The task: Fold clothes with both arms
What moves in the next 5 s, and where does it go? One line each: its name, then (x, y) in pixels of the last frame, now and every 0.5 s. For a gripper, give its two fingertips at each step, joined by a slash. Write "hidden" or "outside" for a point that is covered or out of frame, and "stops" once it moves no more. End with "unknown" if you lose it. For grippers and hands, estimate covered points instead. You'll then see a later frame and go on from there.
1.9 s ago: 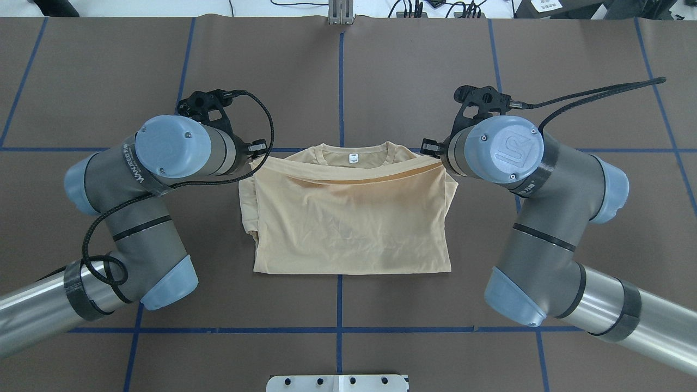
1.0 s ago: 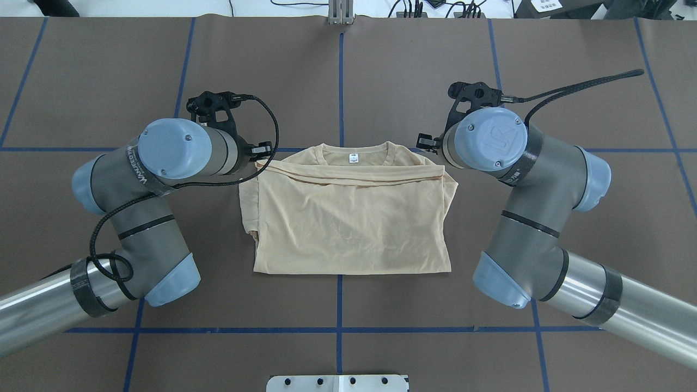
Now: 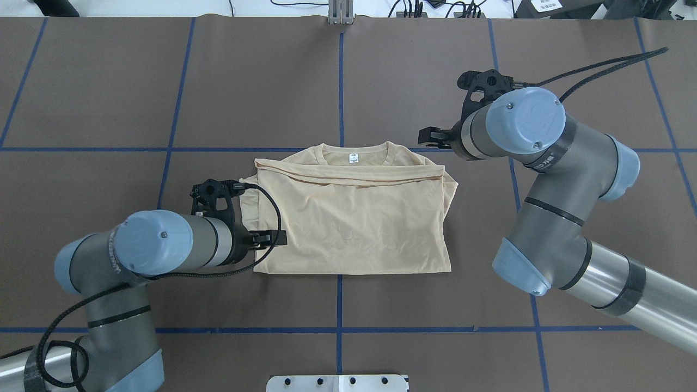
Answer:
beige T-shirt: (350, 211) (350, 211) (350, 211) (350, 211) (345, 210) (312, 192) (282, 168) (277, 160) stops
robot's left gripper: (246, 252)/(285, 247) (255, 265)/(286, 262) (257, 265)/(284, 262) (268, 261)/(270, 261) (253, 234)/(254, 234) (207, 156)/(207, 156) (227, 89)/(227, 89) (208, 64)/(219, 65) (163, 61)/(199, 70) stops
robot's right gripper: (429, 143)/(471, 148) (429, 142)/(471, 147) (429, 142)/(471, 148) (429, 142)/(471, 148) (429, 143)/(471, 148) (428, 143)/(470, 149) (428, 144)/(470, 149) (416, 141)/(458, 147) (360, 145)/(399, 158) (325, 172)/(358, 184) (330, 184)/(352, 192)

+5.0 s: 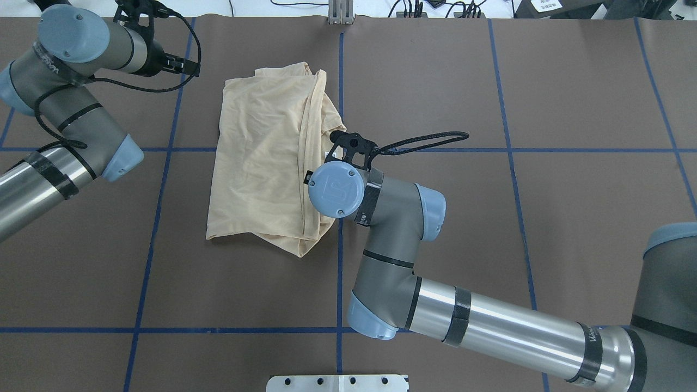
beige T-shirt: (277, 160) (278, 161) (284, 163) (305, 176) (321, 188) stops
robot's right gripper: (329, 184)/(352, 192) (335, 186)/(348, 189) (344, 188)/(344, 189) (384, 209)/(385, 209) (387, 224)/(394, 225) (354, 199)/(392, 203) (337, 188)/(376, 191) (345, 193)/(383, 192) (349, 194)/(386, 191) (373, 192)/(410, 185) (416, 198)/(455, 188)

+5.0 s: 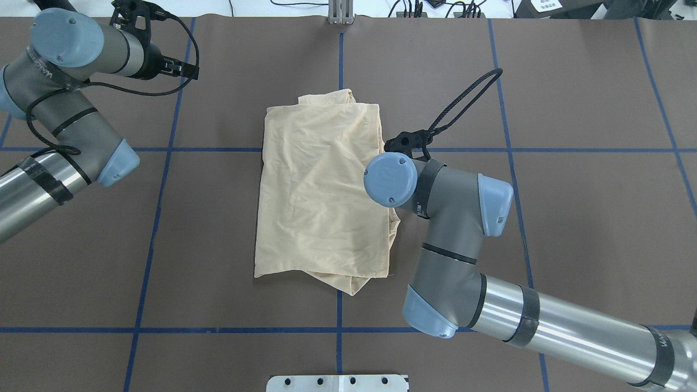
robot's left gripper: (159, 65)/(196, 74) (162, 63)/(199, 72) (192, 111)/(227, 112) (238, 202)/(274, 197) (255, 243)/(287, 237) (254, 248)/(283, 242) (253, 259)/(283, 253) (256, 265)/(284, 259) (260, 265)/(281, 260) (269, 263)/(274, 262) (273, 262)/(273, 262)
robot's right gripper: (415, 198)/(454, 188) (391, 194)/(433, 189) (383, 197)/(426, 199) (384, 199)/(427, 200) (384, 199)/(427, 201) (384, 199)/(427, 201) (384, 199)/(428, 201) (384, 199)/(428, 201) (384, 199)/(428, 201) (384, 200)/(428, 201) (377, 211)/(420, 215)

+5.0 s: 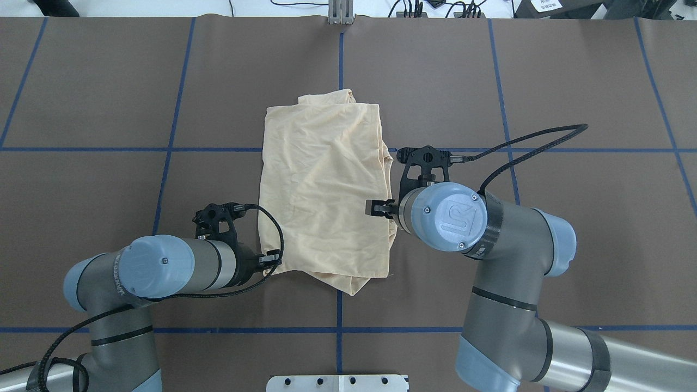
robot's right gripper: (379, 209)/(422, 213) (369, 227)/(405, 233) (376, 231)/(399, 235) (377, 231)/(398, 235) (381, 232)/(393, 234) (381, 234)/(390, 235) (381, 236)/(391, 237) (382, 236)/(390, 237) (385, 237)/(385, 237) (384, 237)/(384, 237) (381, 239)/(390, 240)

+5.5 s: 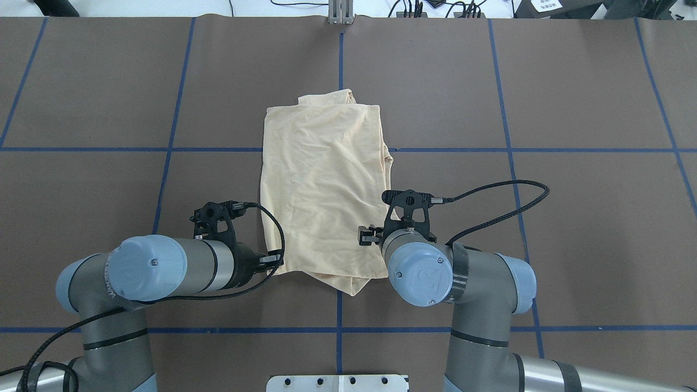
beige T-shirt: (325, 192) (325, 192) (325, 192) (325, 192) (325, 192) (325, 194) (327, 210) (331, 250) (331, 224) (330, 200) (332, 192)
robot's left gripper: (277, 263)/(277, 262) (276, 263)/(277, 263) (276, 263)/(277, 263) (277, 263)/(277, 263) (277, 263)/(277, 263) (279, 262)/(279, 262) (264, 296)/(265, 296) (264, 312)/(264, 312) (271, 218)/(271, 218) (256, 164)/(257, 164) (257, 158)/(258, 157)
robot's right gripper: (373, 230)/(408, 232) (374, 230)/(407, 233) (381, 230)/(393, 231) (382, 231)/(395, 232) (387, 232)/(388, 232) (384, 232)/(384, 232) (397, 267)/(397, 267) (397, 276)/(398, 276) (392, 223)/(392, 223) (395, 174)/(395, 174) (387, 155)/(387, 155)

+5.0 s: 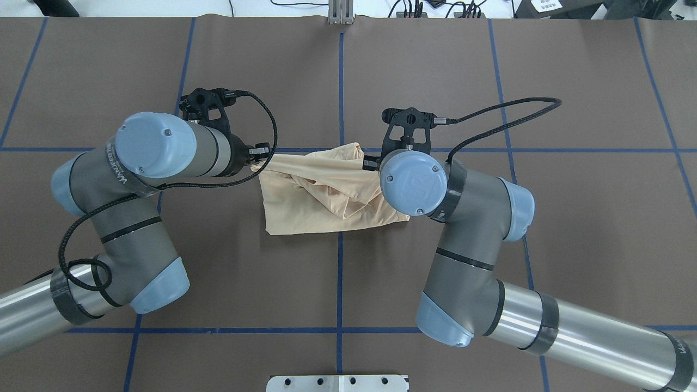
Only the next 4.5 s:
robot's left gripper: (257, 158)/(258, 157) (245, 152)/(270, 150) (220, 141)/(260, 143) (217, 140)/(257, 143) (216, 139)/(256, 142) (216, 139)/(256, 141) (216, 138)/(255, 141) (213, 136)/(252, 139) (130, 111)/(173, 125) outside/(11, 90)
robot's right gripper: (387, 156)/(387, 156) (367, 145)/(386, 148) (336, 156)/(378, 161) (318, 195)/(352, 196) (327, 194)/(346, 194) (347, 166)/(347, 166) (358, 124)/(366, 124) (340, 103)/(372, 103) (406, 87)/(447, 85) (557, 78)/(599, 71)

